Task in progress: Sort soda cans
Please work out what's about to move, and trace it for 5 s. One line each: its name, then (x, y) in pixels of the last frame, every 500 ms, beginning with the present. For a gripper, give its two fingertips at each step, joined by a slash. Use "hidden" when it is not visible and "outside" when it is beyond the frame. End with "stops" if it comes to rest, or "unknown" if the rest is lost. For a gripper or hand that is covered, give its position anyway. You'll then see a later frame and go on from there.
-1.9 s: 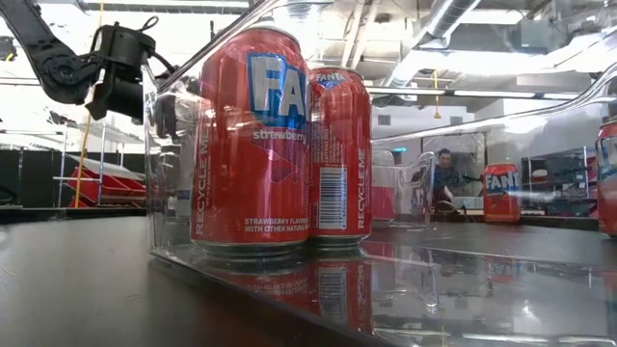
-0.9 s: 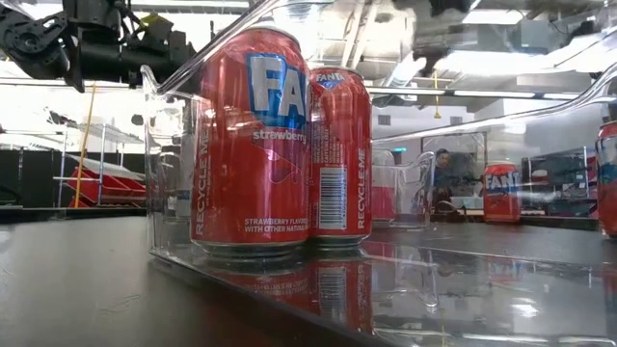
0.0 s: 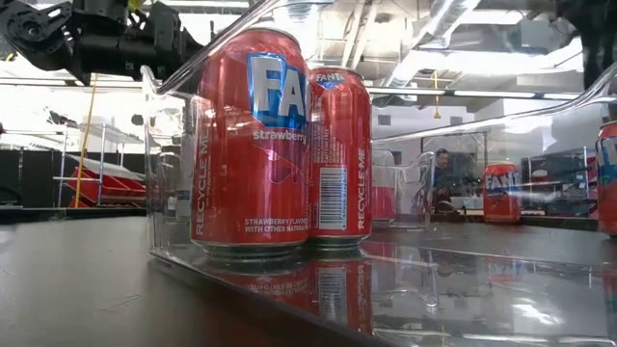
red Fanta strawberry can: (614, 179) (614, 179) (606, 167) (567, 103) (489, 25) (478, 13) (462, 61) (422, 131) (421, 143) stops
robot's right gripper: (594, 90)/outside outside (594, 186)/outside (573, 158)/(615, 163) outside/(451, 27) outside/(440, 3) (447, 41)/(384, 79) (415, 120)/(373, 141) (424, 110)/(378, 141) (424, 32)/(379, 86) outside/(370, 6)

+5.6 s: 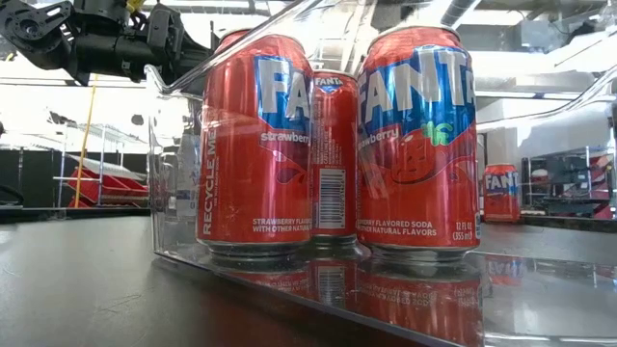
robot's left gripper: (233, 77)/(230, 62) (233, 77)/(229, 61) (233, 76)/(229, 61) (233, 76)/(228, 59) (233, 76)/(228, 61) (234, 68)/(229, 54) stops
robot's right gripper: (374, 30)/(381, 37) (445, 67)/(472, 71) (465, 113)/(503, 114) (459, 147)/(498, 147) (473, 162)/(513, 157) (475, 162)/(515, 158) (476, 162)/(516, 159) (479, 175)/(518, 170) (477, 180)/(516, 176) stops

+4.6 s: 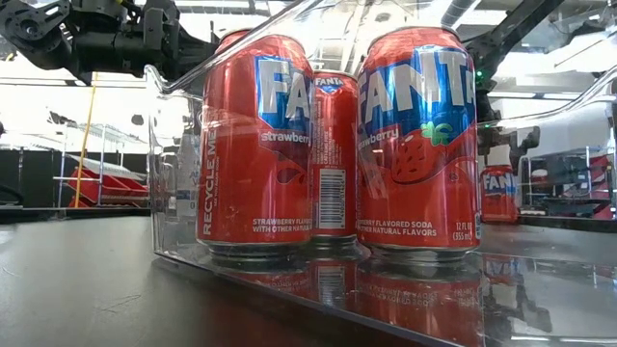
robot's right gripper: (478, 179)/(516, 175) (479, 179)/(515, 175) (486, 184)/(517, 180) (478, 186)/(510, 182) (481, 187)/(513, 181) (487, 188)/(518, 183) (485, 188)/(518, 183) (479, 193)/(522, 186) (478, 189)/(521, 184) (480, 186)/(522, 182) (483, 198)/(523, 193)

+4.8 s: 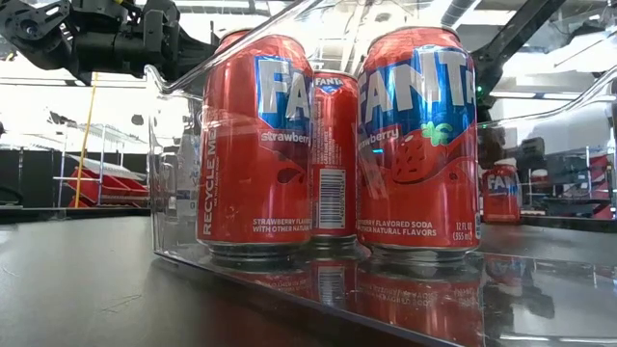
red Fanta strawberry can: (501, 193) (500, 193) (496, 192) (487, 177) (471, 118) (457, 45) hidden hidden hidden (497, 55) (537, 113)
robot's left gripper: (234, 66)/(229, 55) (234, 66)/(229, 56) (234, 66)/(229, 56) (234, 66)/(229, 56) (233, 68)/(230, 57) (230, 91)/(223, 76) (232, 50)/(223, 23) (231, 51)/(222, 21) (229, 64)/(221, 35) (228, 69)/(220, 41) (228, 69)/(220, 41)
robot's right gripper: (483, 193)/(525, 188) (485, 201)/(523, 196) (485, 201)/(516, 197) (471, 195)/(503, 189) (448, 140)/(482, 138) (436, 36)/(452, 56) outside outside outside/(410, 14) outside/(401, 46) outside/(398, 59)

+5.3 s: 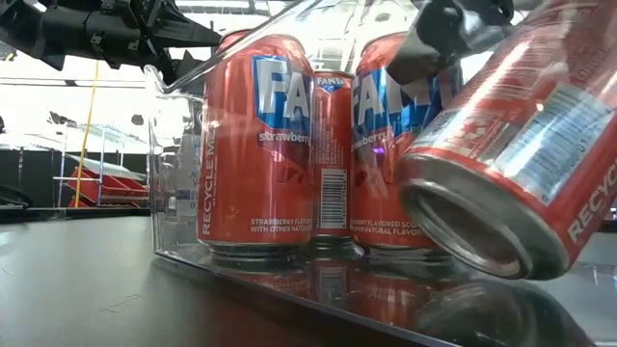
red Fanta strawberry can: (408, 146) (407, 144) (407, 143) (407, 143) (402, 143) (398, 143) (395, 142) (382, 139) stops
red Fanta strawberry can: (540, 120) (517, 180) (506, 185) (506, 185) (514, 183) (517, 182) (505, 184) (494, 185) (502, 184) stops
robot's right gripper: outside/(399, 60) outside/(404, 60) outside/(486, 48) outside/(491, 131) outside/(533, 154) outside/(528, 158) outside/(513, 166) outside/(527, 206) outside/(567, 204) outside/(580, 247) outside/(575, 245)

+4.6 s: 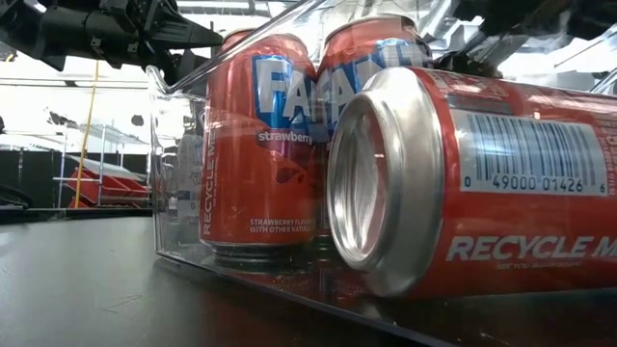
red Fanta strawberry can: (377, 138) (380, 139) (378, 139) (377, 140) (375, 142) (371, 142) (365, 141) (359, 140) (361, 141) (368, 142) (375, 143)
red Fanta strawberry can: (505, 185) (503, 189) (497, 187) (482, 188) (467, 189) (463, 189) (466, 189) (469, 190) (472, 191) (474, 193) (477, 195)
red Fanta strawberry can: (259, 146) (259, 146) (259, 146) (259, 146) (259, 146) (255, 145) (249, 145) (243, 145) stops
robot's right gripper: outside/(565, 246) outside/(580, 246) outside/(555, 195) outside/(570, 219) outside/(504, 228) (515, 152)/(493, 221) outside/(503, 194) (611, 219)/(477, 248) outside/(487, 252) outside/(522, 259) outside/(569, 285)

